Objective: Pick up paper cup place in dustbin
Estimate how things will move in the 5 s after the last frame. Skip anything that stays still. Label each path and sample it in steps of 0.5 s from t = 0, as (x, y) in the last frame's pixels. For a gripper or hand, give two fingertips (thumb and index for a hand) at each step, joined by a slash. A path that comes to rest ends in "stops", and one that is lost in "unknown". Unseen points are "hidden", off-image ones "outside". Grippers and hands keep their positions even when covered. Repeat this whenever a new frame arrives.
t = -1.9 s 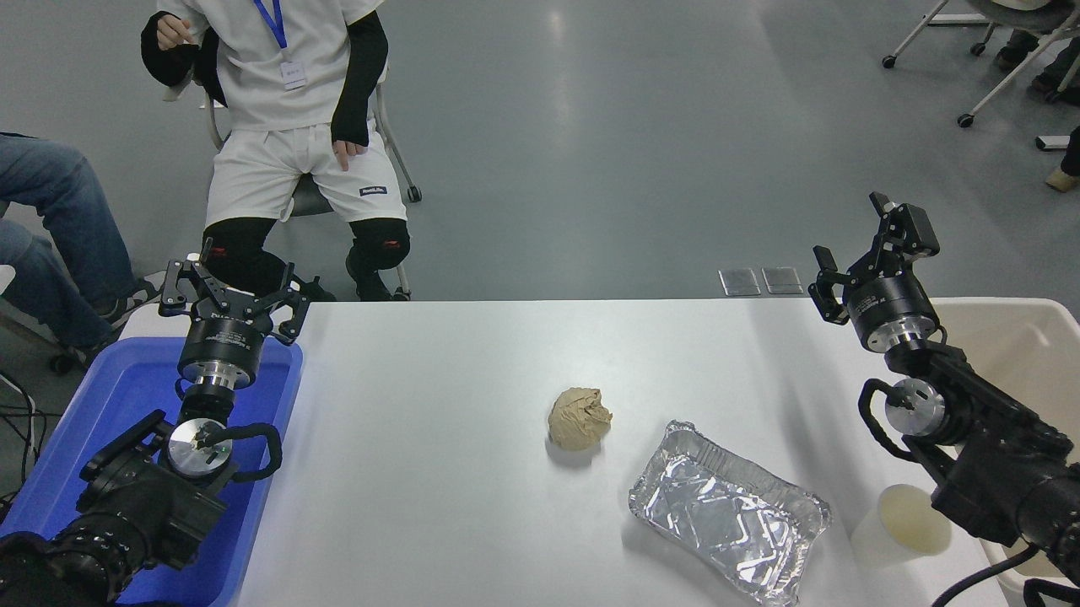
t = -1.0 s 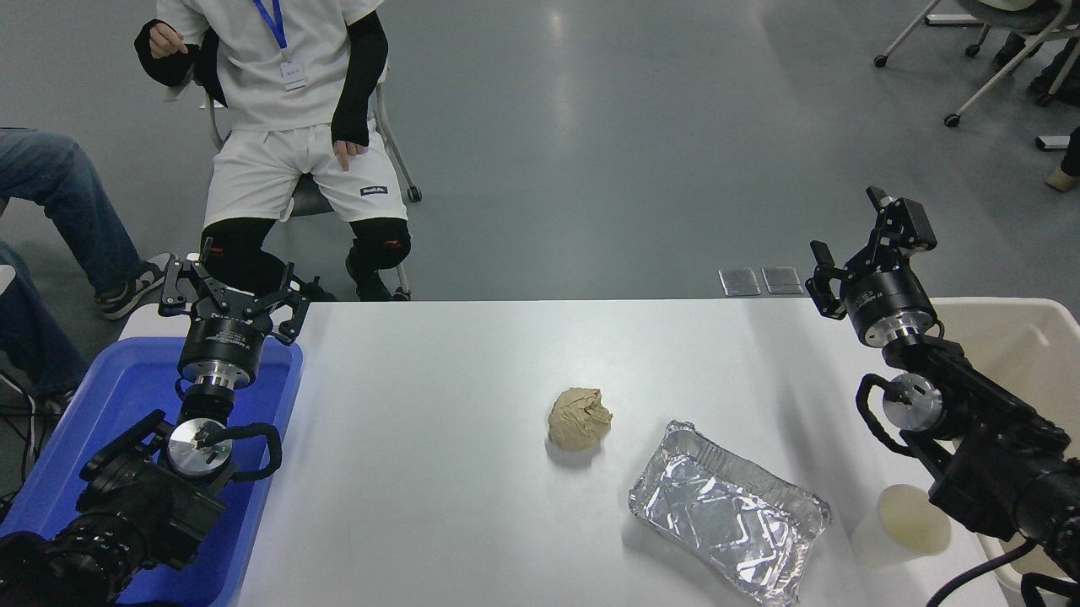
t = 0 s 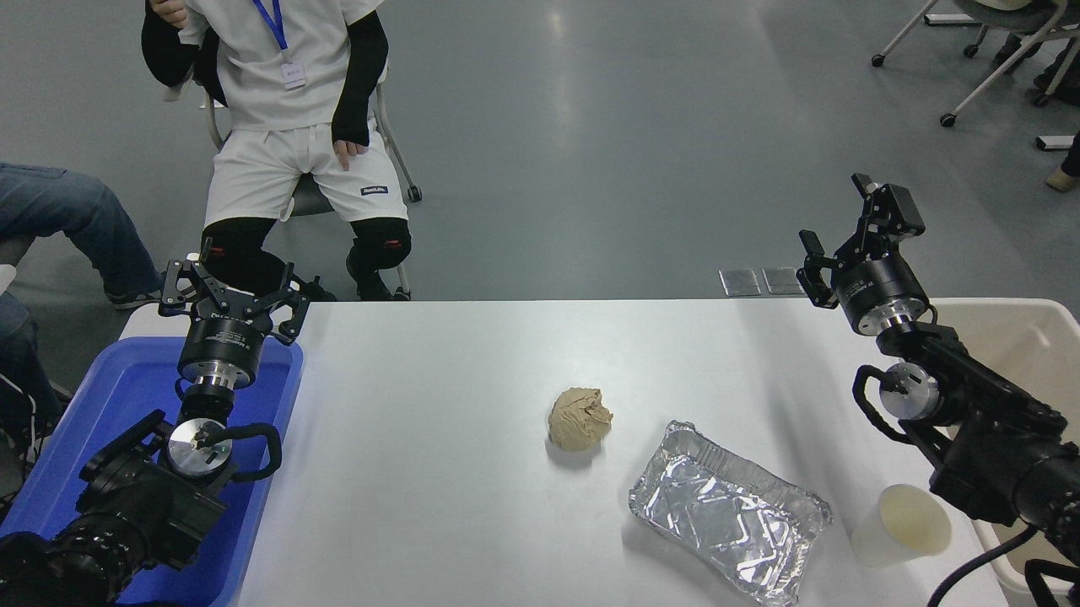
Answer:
human hand on the left: (167, 0)/(184, 13) (181, 0)/(193, 13) (188, 5)/(199, 22) (239, 61)/(250, 85) (269, 94)/(281, 116) (197, 73)/(216, 102) (8, 26)/(0, 47) (19, 26)/(12, 43) (66, 2)/(54, 10) outside outside
human hand on the right: (336, 152)/(344, 169) (336, 153)/(345, 170) (335, 149)/(345, 167) (290, 106)/(290, 123) (269, 85)/(261, 102) (318, 72)/(305, 89) (433, 15)/(439, 30) (422, 51)/(428, 65) (370, 149)/(381, 158) (349, 147)/(359, 154) (344, 152)/(354, 158)
robot's right gripper: (852, 178)/(804, 230) (830, 180)/(803, 241) (830, 202)/(845, 261) (845, 233)/(894, 279) (840, 232)/(918, 249) (848, 239)/(936, 229) (841, 249)/(927, 234) (906, 317)/(994, 308) (938, 381)/(1027, 387) (950, 436)/(1039, 447) (932, 484)/(1017, 496)

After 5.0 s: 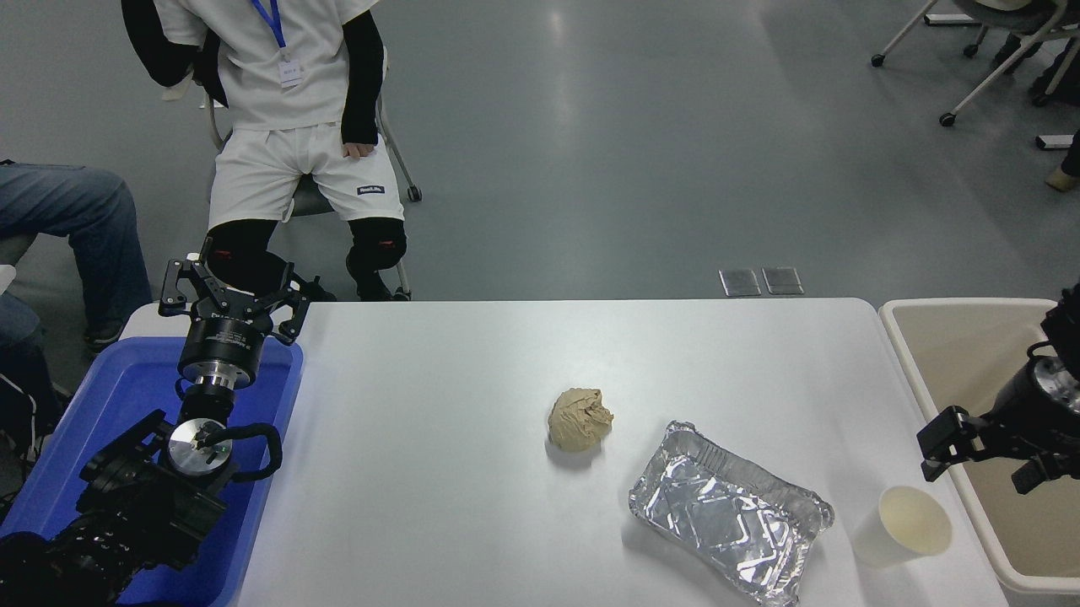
white paper cup: (901, 526) (901, 526) (901, 526) (901, 526) (901, 526) (898, 526) (886, 523) (919, 465) (973, 328) (1021, 239) (1061, 228)
robot's right gripper: (932, 483)/(1017, 495) (928, 518)/(1013, 528) (913, 514)/(995, 527) (912, 521)/(991, 536) (913, 524)/(969, 535) (935, 545)/(935, 545) (919, 551)/(919, 551) (956, 482)/(956, 482) (1015, 332)/(1015, 332) outside outside

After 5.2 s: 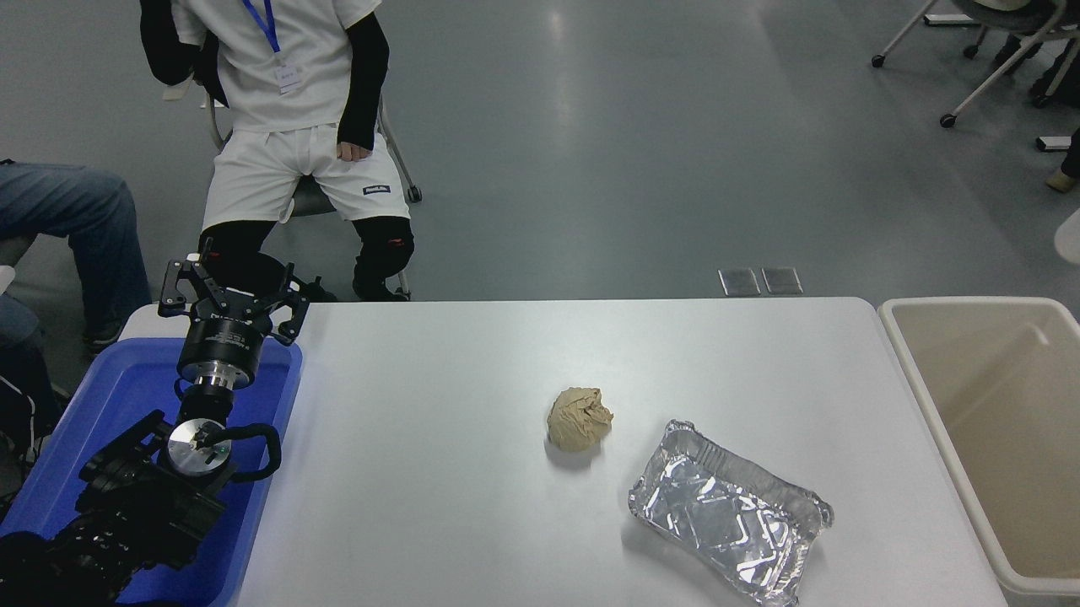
white paper cup: (1077, 236) hidden hidden (1072, 411) (1065, 403) (1059, 405) (1055, 420) hidden hidden hidden hidden
robot's right gripper: outside outside outside outside outside outside (1073, 447)/outside (1060, 419)/outside (1069, 360)/outside outside outside

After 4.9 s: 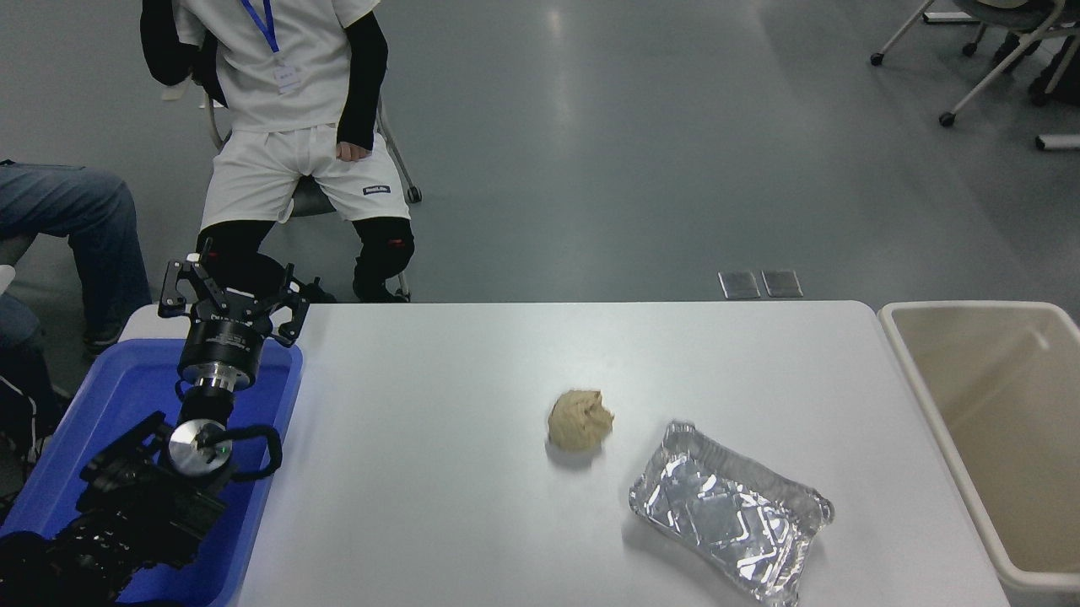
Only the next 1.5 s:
robot's right gripper: outside (1018, 194)/outside (891, 281)/(978, 287) (829, 299)/(913, 301)

